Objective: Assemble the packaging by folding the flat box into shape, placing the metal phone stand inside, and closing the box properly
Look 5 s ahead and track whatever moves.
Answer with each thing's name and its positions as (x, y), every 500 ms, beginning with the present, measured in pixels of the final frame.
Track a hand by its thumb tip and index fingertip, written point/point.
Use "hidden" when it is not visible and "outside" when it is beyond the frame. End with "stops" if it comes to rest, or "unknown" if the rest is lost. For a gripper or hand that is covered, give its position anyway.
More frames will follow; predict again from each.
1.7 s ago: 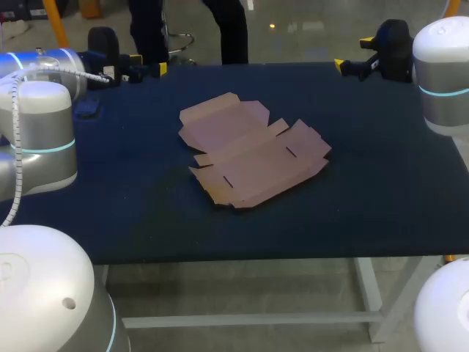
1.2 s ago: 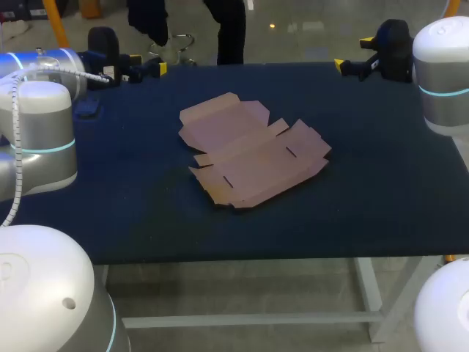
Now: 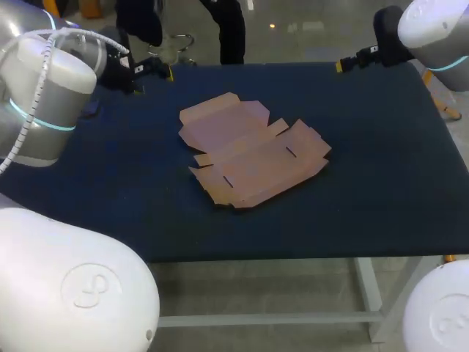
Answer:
flat brown cardboard box blank: (251, 153) (251, 153) (251, 153) (251, 153) (251, 153) (251, 153) (251, 153) (249, 152) (246, 149) (242, 152) (239, 155)
robot's left gripper: (153, 81) (151, 93) (152, 91) (156, 111) (158, 122) (160, 128) (161, 129) (161, 129) (161, 131) stops
robot's right gripper: (355, 63) (355, 75) (354, 77) (347, 93) (338, 108) (327, 124) (317, 131) (310, 135) (308, 131) (305, 140) (308, 145)

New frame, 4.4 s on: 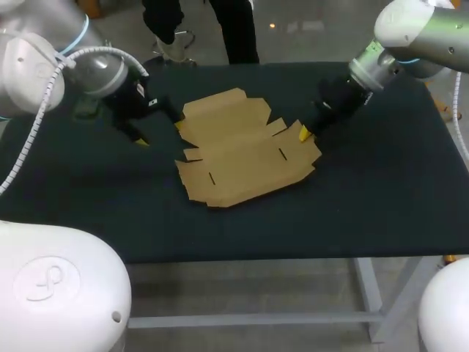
flat brown cardboard box blank: (243, 151) (239, 155) (239, 155) (238, 155) (238, 156) (236, 159) (233, 161) (232, 162) stops
human hand on the left: outside outside outside (141, 0)/(128, 4) (145, 2)/(127, 10) (149, 5)/(129, 14) (151, 5)/(132, 15) (151, 5)/(132, 14) (151, 5)/(132, 14) (152, 5)/(133, 14) (147, 5)/(127, 14)
human hand on the right: outside outside outside outside (237, 10)/(243, 22) (239, 14)/(244, 22) (241, 15)/(245, 20) (245, 9)/(248, 14) (248, 4)/(251, 10) outside outside
robot's right gripper: (306, 138) (306, 145) (312, 140) (301, 142) (303, 144) (301, 151) (300, 158) (300, 163) (301, 164) (309, 154) (328, 118)

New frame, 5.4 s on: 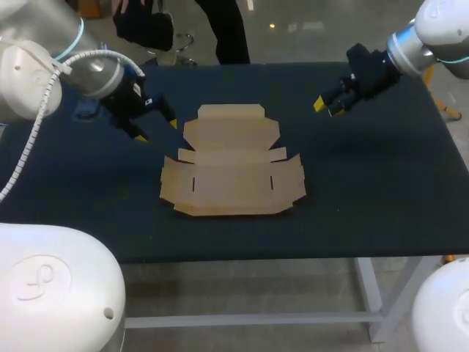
robot's left gripper: (158, 129) (149, 131) (147, 134) (148, 135) (158, 142) (160, 148) (161, 149) (162, 149) (162, 149) (159, 145) (164, 147)
robot's right gripper: (328, 109) (322, 114) (317, 122) (316, 123) (305, 134) (298, 141) (300, 144) (296, 150) (289, 151) stops

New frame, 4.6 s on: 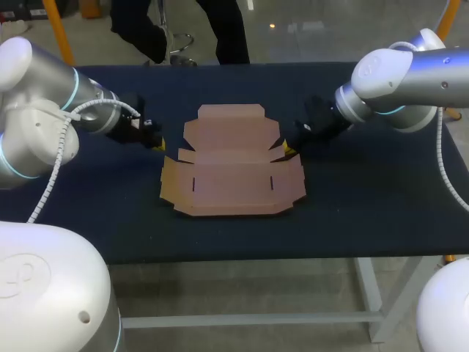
robot's left gripper: (160, 145) (166, 150) (171, 154) (177, 155) (181, 153) (183, 153) (188, 152) (193, 153) (195, 153) (198, 153) (202, 154)
robot's right gripper: (287, 151) (286, 150) (285, 151) (284, 151) (283, 150) (280, 149) (277, 149) (274, 151) (271, 151) (269, 152) (266, 153)

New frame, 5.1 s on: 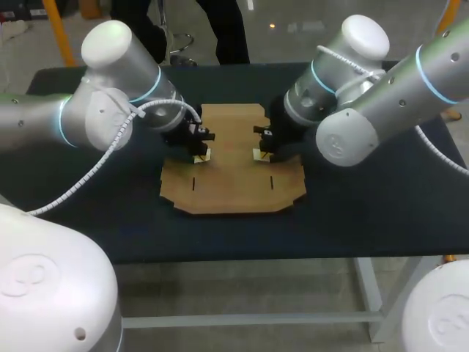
robot's left gripper: (202, 154) (202, 157) (202, 154) (192, 150) (185, 148) (178, 149) (168, 157) (162, 176) (155, 198) (153, 212) (155, 213)
robot's right gripper: (266, 153) (266, 156) (267, 152) (279, 151) (287, 149) (300, 149) (315, 154) (331, 169) (330, 188) (326, 203) (322, 208)

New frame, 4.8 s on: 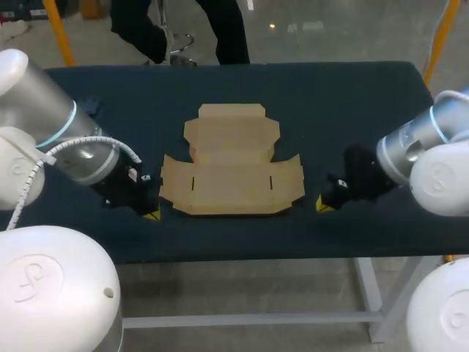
robot's left gripper: (154, 213) (154, 215) (156, 214) (160, 212) (161, 214) (161, 216) (165, 214) (167, 213) (167, 209) (172, 207) (175, 205)
robot's right gripper: (323, 207) (322, 208) (319, 207) (305, 204) (303, 208) (298, 208) (295, 208) (292, 206) (291, 206) (290, 205) (286, 203)

